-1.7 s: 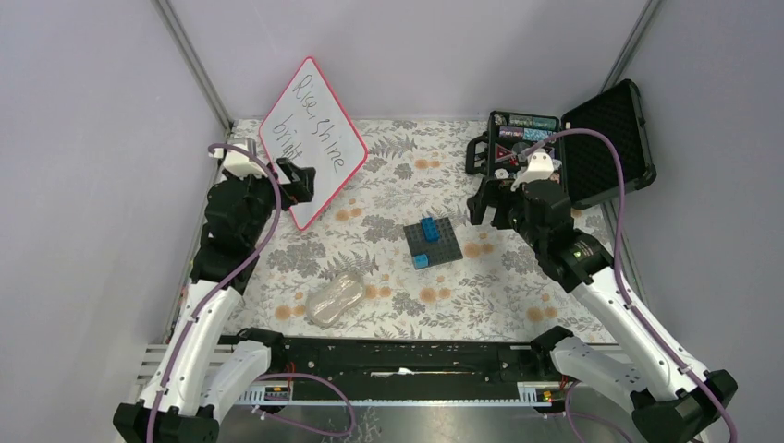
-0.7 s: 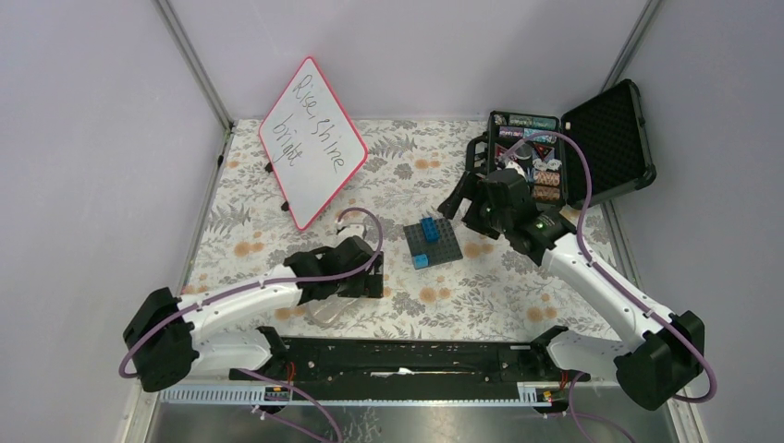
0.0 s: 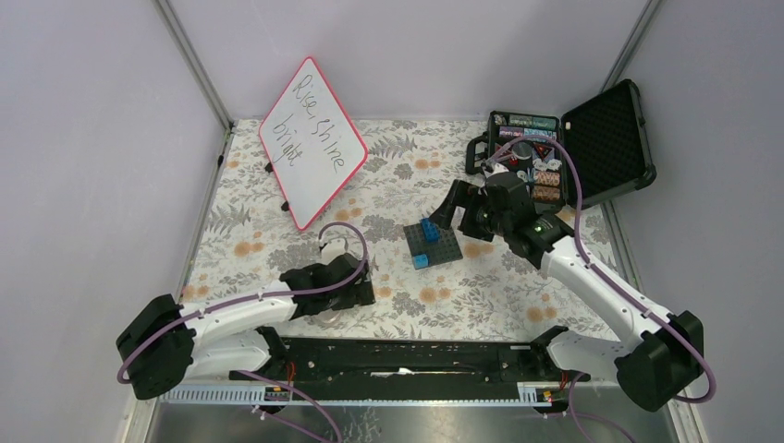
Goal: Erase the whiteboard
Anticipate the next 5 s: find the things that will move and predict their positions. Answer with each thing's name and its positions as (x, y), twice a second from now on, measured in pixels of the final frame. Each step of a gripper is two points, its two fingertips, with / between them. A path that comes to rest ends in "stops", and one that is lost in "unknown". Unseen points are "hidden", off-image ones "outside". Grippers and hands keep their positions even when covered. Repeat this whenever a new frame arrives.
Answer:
silvery grey wiping sponge: hidden hidden (359, 279) (363, 279) (363, 278) (363, 278) hidden (286, 187) (293, 178) (300, 182) (304, 175)
robot's left gripper: (339, 301)/(373, 296) (369, 279)/(398, 269) (367, 270)/(401, 272) (363, 276)/(393, 293) (364, 273)/(383, 284) (374, 274)/(375, 274) (351, 229)/(352, 229) (275, 159)/(276, 158) (296, 163)/(297, 163) (302, 171)/(303, 171) (303, 169)/(304, 169)
robot's right gripper: (431, 217)/(461, 226) (431, 231)/(463, 235) (433, 232)/(465, 234) (438, 230)/(469, 231) (446, 232)/(478, 232) (446, 232)/(478, 233) (433, 231)/(463, 231) (385, 217)/(409, 219) (355, 161)/(374, 164) (354, 149)/(361, 150) (356, 151)/(358, 152)

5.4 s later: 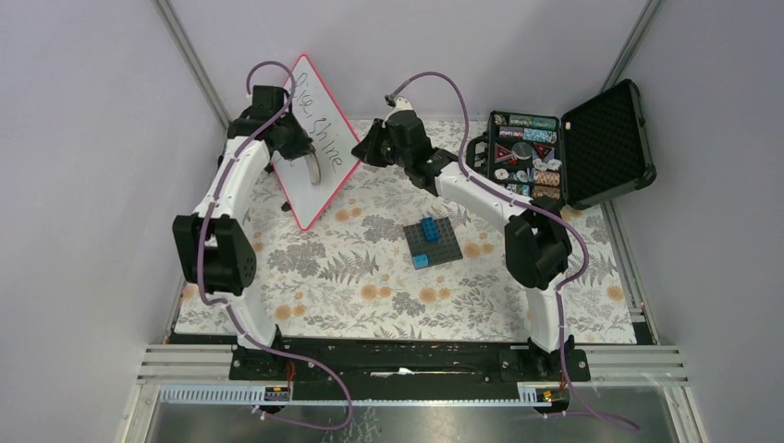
silvery grey wiping sponge: (311, 164) (322, 172) (318, 170) (321, 164) (324, 155) (311, 154) (314, 148) (317, 138) (317, 136) (325, 130) (298, 142)
robot's left gripper: (312, 150)/(313, 149) (332, 161)/(333, 161) (347, 151)/(348, 150) (321, 165)/(322, 164) (346, 132)/(347, 132) (312, 149)/(312, 148) (327, 140)/(327, 139) (320, 133)/(320, 133) (314, 138)/(315, 137) (334, 125)/(335, 124) (303, 137)/(304, 136)

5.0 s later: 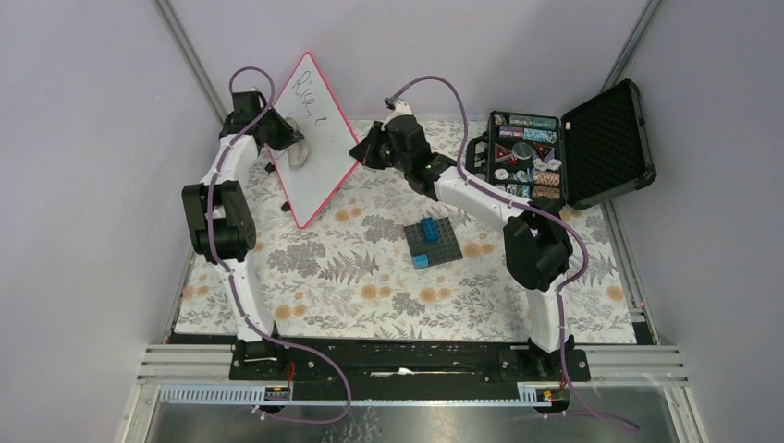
silvery grey wiping sponge: (295, 143) (315, 122) (316, 114) (305, 114) (309, 100) (300, 104) (314, 100) (309, 124) (330, 143) (315, 157) (326, 139)
robot's left gripper: (303, 137)/(303, 136) (334, 106)/(335, 106) (314, 113)/(314, 112) (315, 108)/(316, 107) (317, 94)/(317, 94) (304, 99)/(305, 98) (327, 94)/(327, 94) (316, 120)/(316, 119) (346, 139)/(346, 139) (317, 161)/(317, 161) (342, 133)/(342, 132)

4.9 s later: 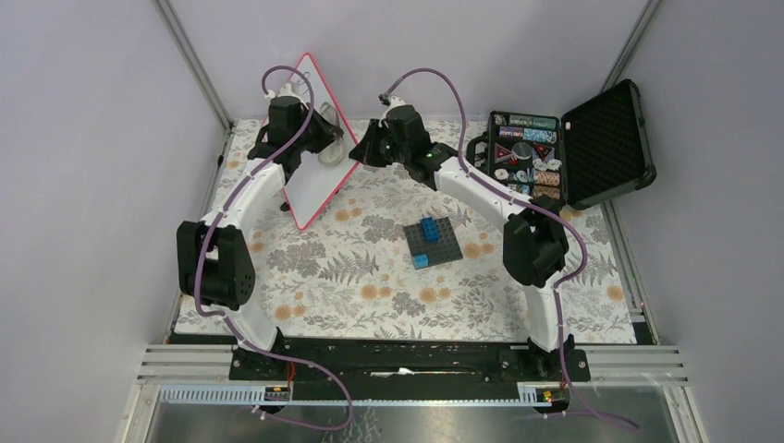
silvery grey wiping sponge: (331, 136) (287, 160) (292, 146) (287, 145) (274, 154) (285, 131) (265, 143) (282, 118) (261, 131) (278, 101) (276, 102)
robot's left gripper: (342, 133)/(342, 132) (291, 153)/(292, 152) (295, 146)/(295, 145) (288, 142)/(288, 141) (282, 145)/(283, 145) (286, 125)/(287, 125) (275, 141)/(275, 140) (289, 109)/(290, 109) (264, 129)/(264, 128) (285, 93)/(285, 92) (275, 96)/(275, 96)

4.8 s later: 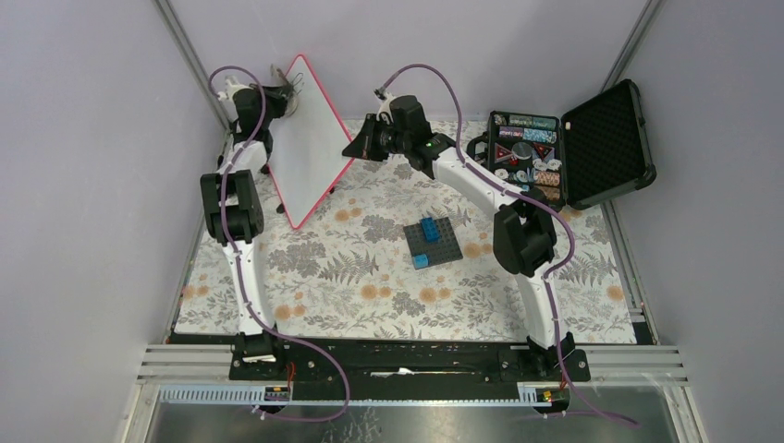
red-framed whiteboard: (304, 142) (301, 144) (303, 144) (302, 144) (301, 144) (301, 145) (301, 146) (301, 146) (300, 148) (294, 155) (294, 155)
silvery grey wiping sponge: (285, 93) (257, 121) (299, 83) (273, 104) (274, 88) (271, 88) (269, 91) (270, 86) (280, 65) (263, 87) (282, 77)
robot's left gripper: (288, 87)/(288, 87) (264, 115)/(264, 114) (307, 81)/(307, 80) (279, 98)/(279, 97) (280, 80)/(280, 80) (299, 61)/(299, 60) (263, 88)/(262, 87) (282, 72)/(282, 71) (299, 47)/(299, 46) (267, 80)/(267, 80) (293, 69)/(293, 68)
robot's right gripper: (344, 154)/(344, 154) (342, 156)/(343, 156) (343, 157)/(343, 157) (343, 157)/(343, 157) (341, 157)/(342, 157) (341, 161)/(342, 161) (341, 163)/(341, 163) (341, 168)/(341, 168) (342, 170)/(342, 170) (337, 176)/(338, 176) (335, 177)/(336, 177)

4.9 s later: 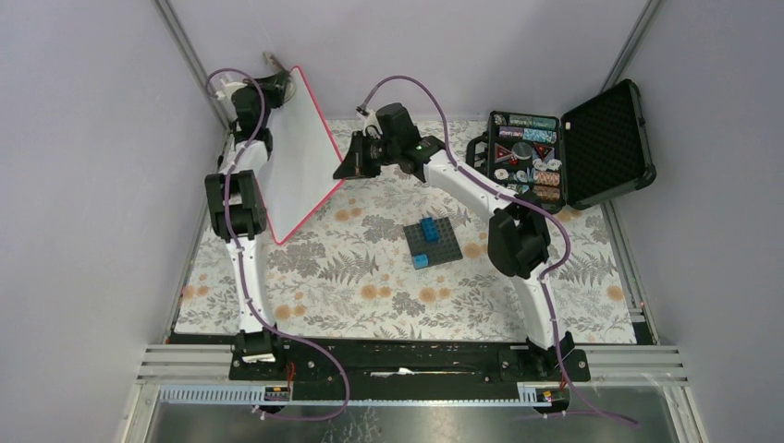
silvery grey wiping sponge: (281, 78) (290, 70) (283, 108) (298, 120) (283, 124) (273, 136) (284, 130) (286, 129) (263, 165) (247, 190) (249, 182)
robot's left gripper: (286, 73)/(286, 72) (293, 66)/(293, 66) (268, 123)/(268, 123) (306, 118)/(306, 118) (297, 119)/(297, 118) (275, 141)/(275, 141) (311, 115)/(312, 115) (280, 134)/(281, 133) (249, 178)/(249, 178) (249, 173)/(249, 172) (250, 165)/(250, 164)

